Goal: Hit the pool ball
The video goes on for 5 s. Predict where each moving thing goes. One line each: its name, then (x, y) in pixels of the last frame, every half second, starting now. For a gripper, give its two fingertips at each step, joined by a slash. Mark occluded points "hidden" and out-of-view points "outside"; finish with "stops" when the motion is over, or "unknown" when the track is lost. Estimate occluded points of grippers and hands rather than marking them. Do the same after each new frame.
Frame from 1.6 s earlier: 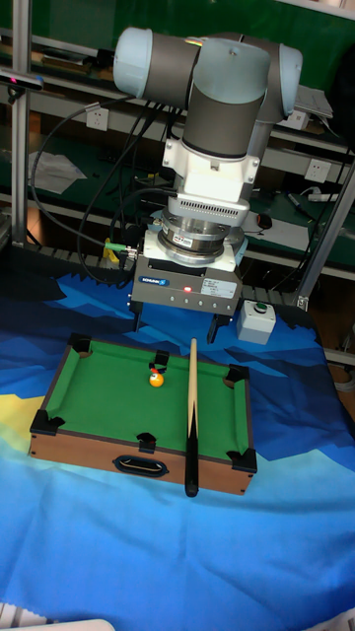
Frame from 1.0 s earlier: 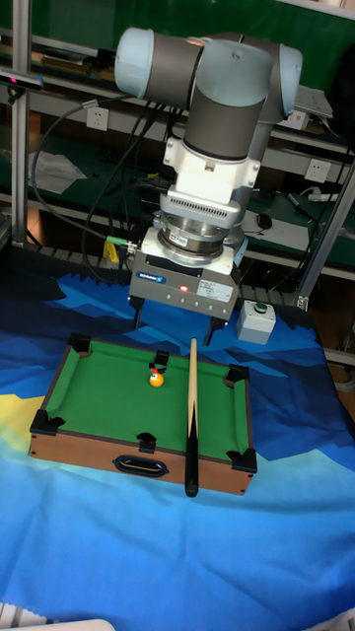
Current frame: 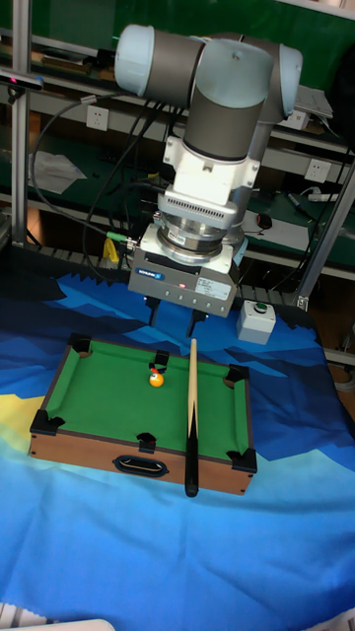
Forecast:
robot gripper: (151, 326)/(189, 337) (167, 329)/(190, 335) (182, 332)/(191, 334) (172, 332)/(181, 334) (164, 330)/(181, 333) (159, 328)/(201, 335) (154, 329)/(210, 335) (151, 328)/(214, 335) (147, 326)/(211, 332) (145, 325)/(208, 331) (143, 324)/(206, 330)

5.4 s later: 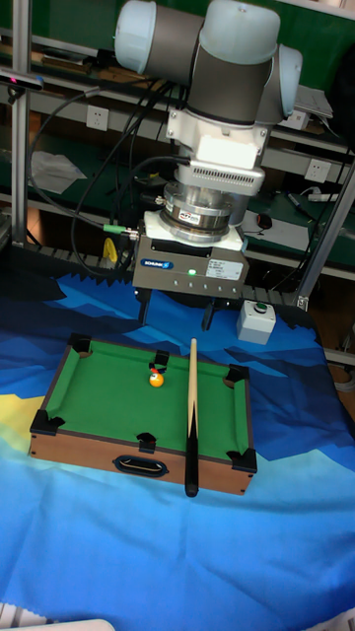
robot gripper: (141, 324)/(205, 330) (148, 329)/(207, 327) (147, 329)/(206, 328) (148, 332)/(209, 332) (160, 342)/(224, 343) (171, 353)/(238, 355) (183, 369)/(252, 376) (183, 380)/(255, 389) (178, 381)/(249, 389) (179, 381)/(249, 387) (187, 386)/(258, 389)

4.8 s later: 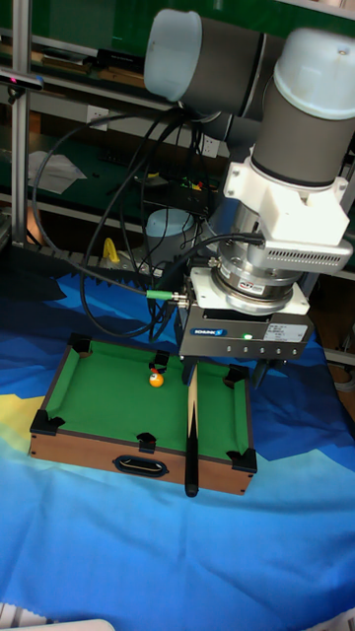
robot gripper: (186, 384)/(256, 388) (190, 388)/(260, 390) (191, 407)/(260, 409) (184, 424)/(251, 426) (177, 436)/(241, 437) (169, 441)/(229, 442) (165, 438)/(223, 441) (165, 436)/(222, 439) (165, 436)/(221, 437) (165, 437)/(220, 440) (165, 435)/(220, 443)

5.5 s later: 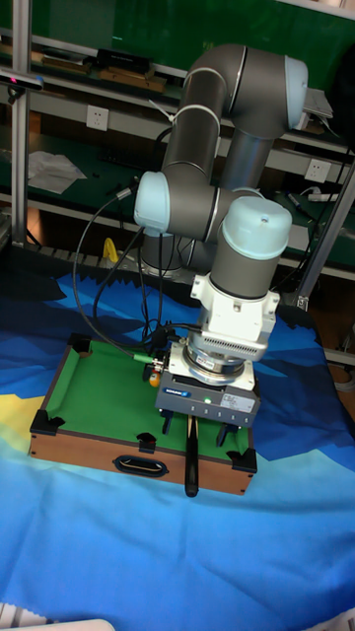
wooden pool cue with black handle: (192, 419) (192, 419) (192, 419) (192, 419) (198, 419) (207, 419) (220, 421) (247, 427) (269, 432) (278, 437) (280, 442)
robot gripper: (165, 434)/(219, 446) (170, 434)/(213, 444) (175, 435)/(208, 442) (181, 436)/(202, 440) (190, 436)/(206, 438) (200, 435)/(216, 437) (214, 436)/(231, 437) (245, 443)/(260, 440) (273, 451)/(287, 446) (287, 457)/(299, 451) (291, 463)/(303, 455)

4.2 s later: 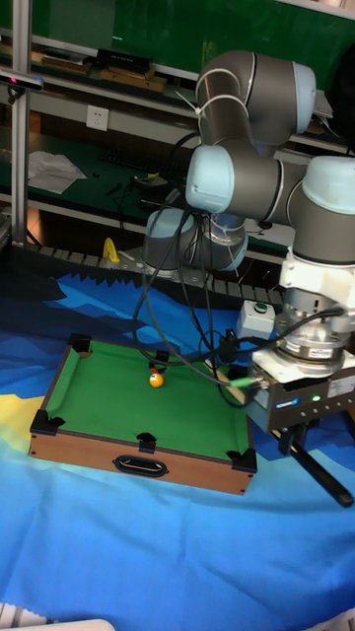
wooden pool cue with black handle: (277, 434) (279, 439) (280, 444) (270, 454) (257, 466) (241, 475) (203, 482) (189, 487) (178, 492) (169, 494) (163, 494)
robot gripper: (284, 454)/(297, 448) (289, 460)/(301, 452) (293, 465)/(304, 457) (279, 475)/(293, 468) (261, 486)/(277, 482) (241, 493)/(259, 491) (195, 496)/(215, 496) (178, 500)/(199, 502) (167, 507)/(188, 509) (158, 510)/(179, 512) (152, 510)/(173, 512)

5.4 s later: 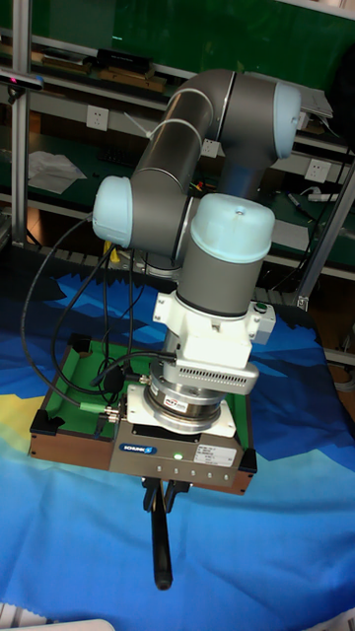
wooden pool cue with black handle: (159, 494) (156, 493) (155, 492) (153, 492) (152, 491) (148, 490) (146, 489) (145, 488) (144, 488) (145, 478) (146, 466)
robot gripper: (148, 510)/(169, 512) (145, 509)/(166, 511) (144, 508)/(165, 511) (142, 508)/(163, 510) (140, 507)/(161, 510) (137, 505)/(157, 509) (135, 505)/(155, 508) (134, 504)/(154, 507) (133, 503)/(153, 506) (133, 494)/(153, 498) (135, 483)/(153, 487)

